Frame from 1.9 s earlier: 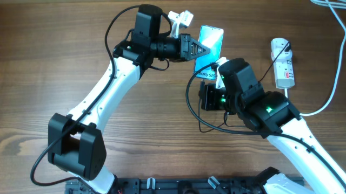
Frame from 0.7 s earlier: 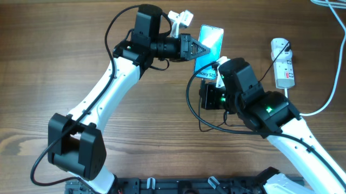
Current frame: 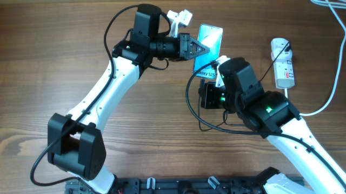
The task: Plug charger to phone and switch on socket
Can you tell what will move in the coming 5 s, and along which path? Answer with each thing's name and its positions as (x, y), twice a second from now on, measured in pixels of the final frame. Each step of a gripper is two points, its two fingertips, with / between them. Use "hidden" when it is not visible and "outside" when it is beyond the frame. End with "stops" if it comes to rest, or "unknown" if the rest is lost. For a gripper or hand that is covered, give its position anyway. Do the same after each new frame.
robot's left gripper: (208, 51)/(208, 50) (207, 50)/(207, 50) (206, 49)/(206, 49) (207, 51)/(207, 51) (203, 54)/(204, 54) (209, 60)/(210, 60) (211, 61)/(211, 61) (203, 47)/(203, 47) (206, 49)/(206, 49) stops
robot's right gripper: (201, 90)/(201, 90) (201, 88)/(201, 88) (201, 87)/(201, 87) (198, 84)/(212, 84) (192, 94)/(214, 95) (229, 79)/(255, 87) (233, 85)/(258, 93) (228, 93)/(240, 95) (207, 91)/(218, 92) (204, 90)/(211, 91) (204, 89)/(208, 90)

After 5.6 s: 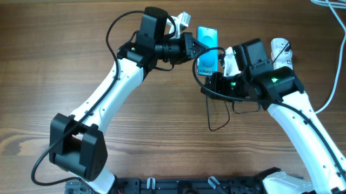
blue-screen smartphone: (208, 51) (207, 51) (207, 51) (208, 51) (208, 51) (208, 51) (207, 51) (206, 50) (203, 51) (199, 55) (194, 59)
black charger cable plug: (208, 80) (207, 81) (207, 81) (207, 81) (207, 81) (206, 81) (205, 81) (204, 80) (202, 80) (198, 84) (194, 87)
robot's left gripper: (207, 50)/(207, 50) (207, 50)/(207, 50) (207, 50)/(207, 50) (207, 50)/(207, 50) (207, 50)/(207, 50) (208, 51)/(208, 51) (207, 51)/(207, 50) (206, 50)/(206, 50) (205, 49)/(205, 49) (207, 53)/(207, 53) (195, 58)/(195, 58)
robot's right gripper: (202, 89)/(208, 91) (203, 90)/(207, 91) (204, 90)/(206, 91) (204, 90)/(206, 91) (205, 90)/(205, 90) (204, 90)/(205, 90) (204, 90)/(204, 90) (203, 88)/(203, 88) (203, 87)/(203, 87) (199, 83)/(213, 85) (195, 88)/(218, 89)

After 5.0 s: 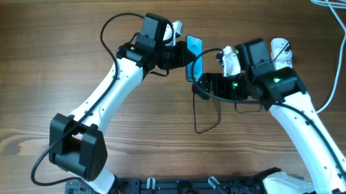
blue-screen smartphone: (194, 59) (208, 65) (216, 67) (203, 60) (189, 63) (188, 66) (186, 69) (185, 72) (184, 73) (183, 75) (184, 77)
black charger cable plug: (194, 87) (198, 94) (200, 96) (198, 89) (191, 88) (189, 90) (187, 92) (186, 94) (183, 95) (183, 97) (183, 98)
robot's left gripper: (195, 58)/(195, 58) (210, 67)/(210, 67) (215, 66)/(215, 66) (202, 58)/(202, 58) (189, 62)/(189, 62) (191, 70)/(191, 70) (184, 65)/(185, 65) (185, 71)/(185, 71) (183, 72)/(187, 70) (178, 74)/(183, 72) (171, 77)/(180, 75)
robot's right gripper: (195, 88)/(218, 89) (250, 67)/(271, 80) (252, 73)/(272, 86) (250, 74)/(270, 87) stops

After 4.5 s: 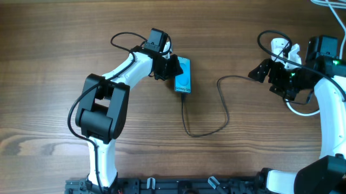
robot's left gripper: (178, 74)/(183, 72) (171, 77)/(180, 75) (144, 51)/(171, 46) (140, 48)/(167, 42) stops
robot's right gripper: (250, 75)/(270, 88) (250, 76)/(270, 89) (281, 53)/(307, 69) (320, 41)/(340, 64) (308, 53)/(327, 72) (299, 60)/(319, 77) (297, 61)/(316, 77) (295, 61)/(314, 78) (293, 62)/(312, 78) stops

